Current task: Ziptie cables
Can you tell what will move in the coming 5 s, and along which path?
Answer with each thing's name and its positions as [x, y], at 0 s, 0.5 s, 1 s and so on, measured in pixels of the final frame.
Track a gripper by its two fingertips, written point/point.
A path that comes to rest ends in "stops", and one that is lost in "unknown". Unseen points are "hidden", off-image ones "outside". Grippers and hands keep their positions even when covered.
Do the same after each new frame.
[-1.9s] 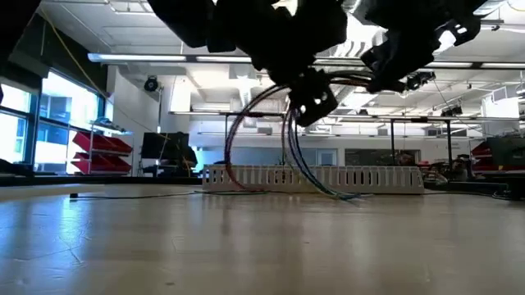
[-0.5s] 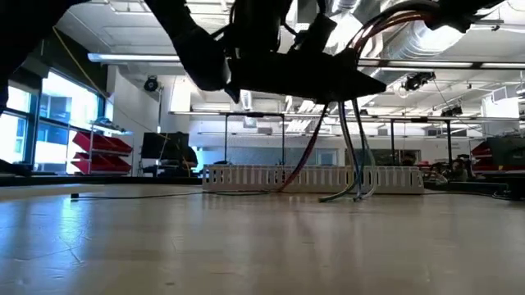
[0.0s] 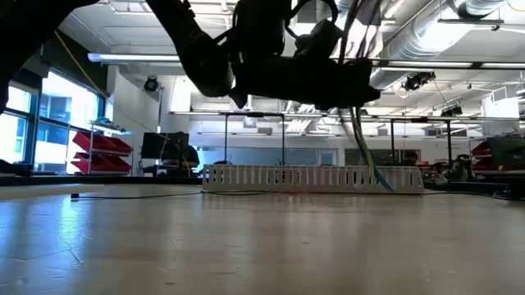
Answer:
multicolored cable bundle: [356, 61] [315, 51] [246, 93] [230, 165] [236, 189] [236, 193] [249, 194] [280, 195] stops
black zip tie: [148, 196] [148, 196] [148, 196] [148, 196] [148, 196] [147, 196] [161, 199] [199, 203] [208, 204] [223, 204] [267, 206]
left gripper: [379, 95]/[369, 66] [284, 105]/[310, 88] [140, 125]/[181, 138] [90, 179]/[122, 178] [99, 171]/[121, 173] [106, 167]/[110, 165] [124, 192]/[129, 188] [212, 185]/[216, 177] [240, 156]/[244, 148] [229, 191]/[234, 187] [296, 213]/[301, 209]
right gripper: outside outside [342, 93]/[338, 85] [320, 182]/[315, 175] [325, 208]/[319, 203] [325, 208]/[319, 203] [343, 208]/[337, 203] [387, 207]/[378, 203] [428, 194]/[409, 191] [427, 161]/[408, 158] [391, 149]/[386, 143]

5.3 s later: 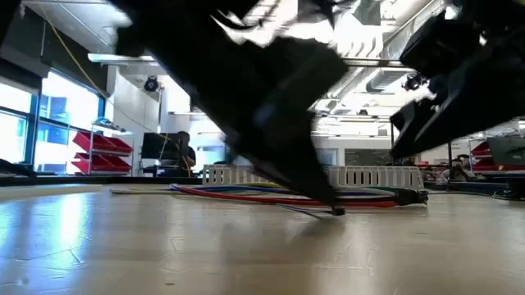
black zip tie: [299, 208] [299, 208] [299, 208] [299, 208] [298, 210] [289, 192] [305, 210] [304, 211] [302, 211] [302, 204] [298, 191]
left gripper: [333, 206]/[338, 203] [239, 202]/[244, 196] [245, 173]/[250, 164] [228, 177]/[233, 167] [215, 183]/[221, 173] [246, 167]/[252, 156] [267, 161]/[276, 147] [263, 191]/[272, 177] [258, 220]/[267, 206] [316, 185]/[319, 165] [329, 182]/[330, 164]
right gripper: [396, 159]/[390, 153] [348, 205]/[342, 199] [364, 200]/[357, 192] [324, 216]/[318, 208] [317, 223]/[311, 214] [313, 156]/[308, 147] [324, 156]/[315, 148] [328, 189]/[318, 182] [331, 222]/[322, 216] [341, 201]/[331, 191] [332, 158]/[324, 143]

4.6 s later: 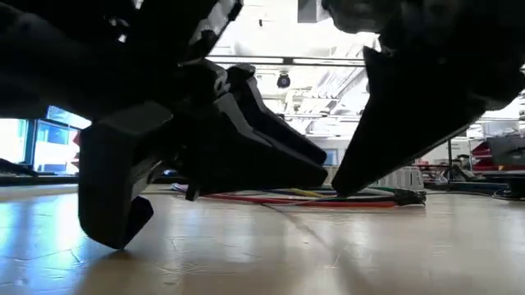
black zip tie: [302, 202] [297, 188] [298, 202] [281, 199] [278, 196] [281, 195] [299, 198] [302, 191] [300, 187] [286, 180] [273, 173]
left gripper: [324, 178]/[326, 157] [330, 184]/[331, 166] [317, 214]/[320, 202] [300, 220]/[306, 209] [297, 218]/[303, 206] [300, 217]/[306, 204] [301, 205]/[310, 190] [272, 191]/[286, 172] [280, 196]/[287, 172] [290, 191]/[294, 170] [296, 185]/[299, 168]
right gripper: [343, 196]/[333, 185] [330, 148]/[322, 132] [358, 93]/[349, 83] [373, 140]/[312, 93] [350, 177]/[294, 130] [334, 175]/[307, 151] [342, 164]/[319, 144] [387, 165]/[371, 153] [400, 167]/[383, 157] [372, 152]/[354, 139] [344, 134]/[324, 121]

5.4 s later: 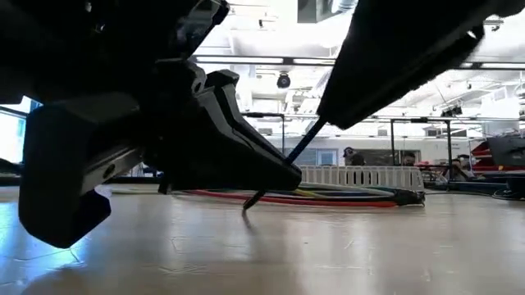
black zip tie: [277, 171] [284, 167] [289, 169] [308, 175] [289, 147] [273, 125] [267, 120] [283, 136] [286, 156] [270, 180] [266, 185]
left gripper: [296, 184]/[299, 172] [296, 184]/[299, 172] [296, 184]/[299, 171] [294, 176]/[294, 156] [285, 163]/[282, 142] [285, 146]/[285, 132] [285, 147]/[286, 137] [291, 192]/[296, 179] [277, 227]/[285, 213] [232, 249]/[243, 233] [223, 253]/[235, 237]
right gripper: [342, 128]/[320, 115] [341, 89]/[330, 77] [345, 110]/[335, 101] [367, 133]/[353, 124] [365, 93]/[348, 79] [344, 75]/[329, 60] [349, 71]/[331, 55] [373, 57]/[325, 27] [397, 70]/[329, 27] [419, 126]/[345, 69] [394, 159]/[326, 106]

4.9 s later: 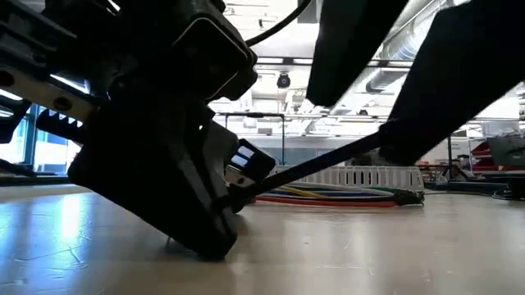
black zip tie: [267, 185] [264, 184] [241, 180] [228, 132] [215, 116] [185, 117] [184, 118] [182, 119] [180, 120] hidden hidden
left gripper: [223, 253]/[235, 237] [223, 253]/[235, 237] [234, 247]/[246, 232] [234, 162]/[242, 153] [189, 144]/[197, 134] [174, 143]/[184, 136] [172, 144]/[182, 137] [171, 144]/[180, 137] [180, 146]/[190, 138] [195, 146]/[203, 138] [195, 142]/[202, 133]
right gripper: [394, 160]/[319, 102] [397, 158]/[356, 125] [348, 130]/[316, 109] [353, 93]/[326, 67] outside [414, 43]/[380, 25] [369, 64]/[331, 33] [338, 73]/[307, 43] [343, 90]/[325, 77] [361, 126]/[340, 114] outside

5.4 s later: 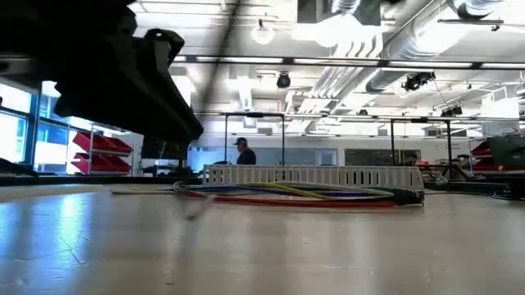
black zip tie: [208, 92] [235, 92] [199, 88] [220, 101] [235, 103] [238, 102] [244, 99] [248, 95] [249, 92] [254, 90] [258, 88]
left gripper: [195, 138]/[202, 129] [169, 104]/[177, 91] [98, 101]/[107, 92] [70, 90]/[79, 81] [90, 126]/[101, 118] [164, 142]/[171, 135] [227, 132]/[231, 125] [243, 131]/[247, 123] [227, 97]/[231, 88] [223, 112]/[227, 104] [238, 175]/[242, 170]

